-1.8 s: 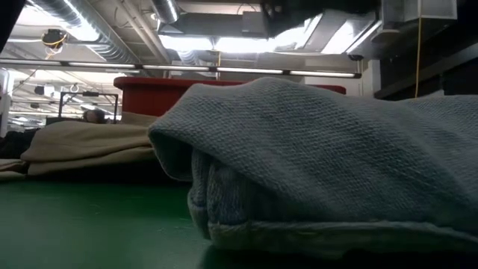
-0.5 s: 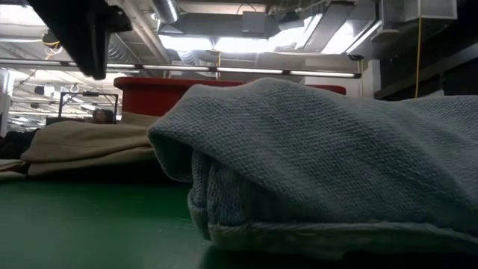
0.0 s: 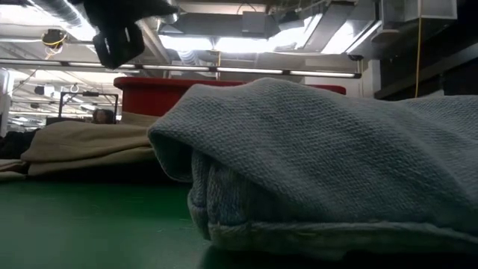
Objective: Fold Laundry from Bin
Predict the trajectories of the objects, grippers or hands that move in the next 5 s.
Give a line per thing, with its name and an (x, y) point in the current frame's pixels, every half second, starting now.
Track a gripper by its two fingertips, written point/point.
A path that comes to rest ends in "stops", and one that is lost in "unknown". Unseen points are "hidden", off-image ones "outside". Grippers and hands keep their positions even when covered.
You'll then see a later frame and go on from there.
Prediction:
light blue jeans: (347, 166) (347, 166) (347, 166) (348, 166) (349, 166) (347, 166) (308, 166) (259, 156) (244, 147) (241, 144) (239, 142)
left gripper: (111, 67)/(176, 10) (108, 84)/(184, 55) (101, 170)/(233, 84) (128, 186)/(272, 93) (140, 193)/(258, 126) (144, 193)/(219, 157) (151, 186)/(189, 164) (183, 144)/(201, 129) (184, 132)/(196, 117) (181, 129)/(193, 114) (180, 127)/(191, 112)

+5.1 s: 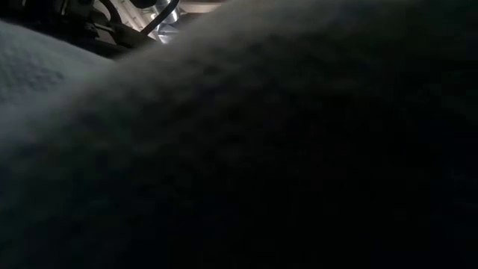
light blue jeans: (239, 142) (239, 142) (239, 142) (239, 142) (239, 142) (239, 142) (238, 138) (238, 134) (243, 127) (246, 115) (243, 130)
left gripper: (179, 127)/(190, 112) (179, 127)/(190, 112) (179, 127)/(190, 112) (180, 127)/(191, 112) (180, 127)/(192, 112) (181, 127)/(192, 112) (161, 120)/(172, 105) outside outside outside outside

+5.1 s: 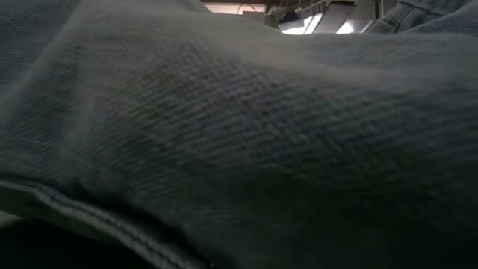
light blue jeans: (243, 134) (243, 134) (244, 135) (246, 135) (248, 136) (244, 137) (240, 141) (239, 148) (239, 153) (239, 153) (239, 142)
left gripper: outside outside outside outside outside outside outside (131, 120)/(146, 112) (97, 138)/(112, 131) (105, 142)/(119, 134) (112, 138)/(127, 131)

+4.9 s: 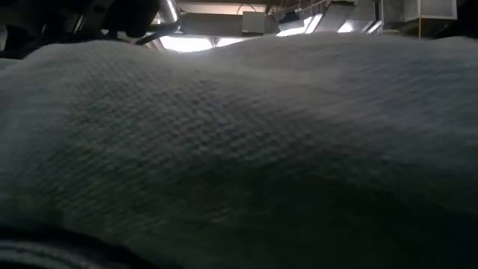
light blue jeans: (239, 151) (239, 104) (216, 42) (150, 19) (136, 43) (127, 81) (125, 85) (122, 91) (123, 96) (123, 101) (125, 103)
left gripper: (112, 138)/(127, 131) outside outside outside outside (101, 68)/(109, 62) (97, 74)/(105, 67) (78, 83)/(90, 75) (60, 82)/(72, 74) (52, 79)/(64, 71) (86, 73)/(98, 62)
right gripper: outside outside outside outside (196, 37)/(193, 30) (191, 68)/(187, 61) (192, 74)/(189, 66) (197, 80)/(192, 69) (210, 94)/(199, 72) (226, 105)/(211, 75) (253, 108)/(245, 79)

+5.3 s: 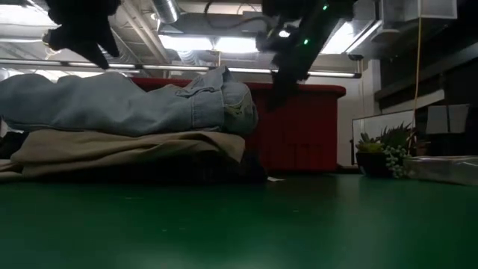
light blue jeans: (125, 105) (125, 105) (124, 113) (123, 116) (124, 114) (124, 114) (129, 117) (132, 117) (133, 117) stops
left gripper: (107, 69)/(118, 57) (102, 69)/(110, 55) (80, 112)/(89, 106) (73, 123)/(82, 120) (107, 75)/(114, 72) (112, 89)/(118, 87) (91, 115)/(101, 113) (91, 117)/(102, 115) (98, 113)/(107, 111) (92, 117)/(102, 116) (87, 121)/(98, 120)
right gripper: (269, 109)/(265, 81) (224, 60)/(220, 53) (201, 114)/(195, 110) (199, 132)/(192, 128) (192, 77)/(187, 73) (206, 89)/(201, 86) (224, 115)/(217, 112) (229, 118)/(222, 116) (232, 116)/(225, 114) (234, 119)/(226, 117) (236, 121)/(229, 119)

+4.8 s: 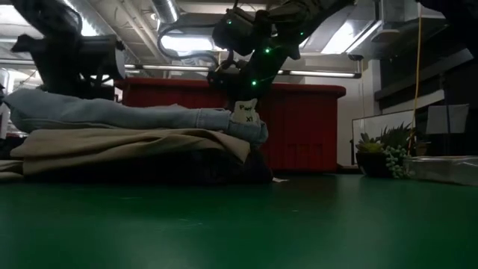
light blue jeans: (136, 117) (136, 117) (136, 117) (135, 118) (131, 122) (128, 124) (127, 123) stops
left gripper: (86, 121)/(97, 120) (91, 114)/(101, 112) (98, 101)/(105, 100) (91, 104)/(98, 103) (63, 118)/(72, 116) (38, 128)/(49, 126) (28, 117)/(39, 114) (40, 89)/(46, 87) (58, 80)/(64, 78) (76, 70)/(83, 68) (91, 69)/(97, 67)
right gripper: (235, 122)/(227, 120) (235, 110)/(228, 107) (230, 88)/(223, 85) (227, 92)/(221, 88) (229, 120)/(221, 115) (232, 142)/(222, 136) (234, 139)/(225, 133) (232, 120)/(225, 113) (233, 111)/(225, 102) (234, 102)/(226, 91) (235, 98)/(227, 87)

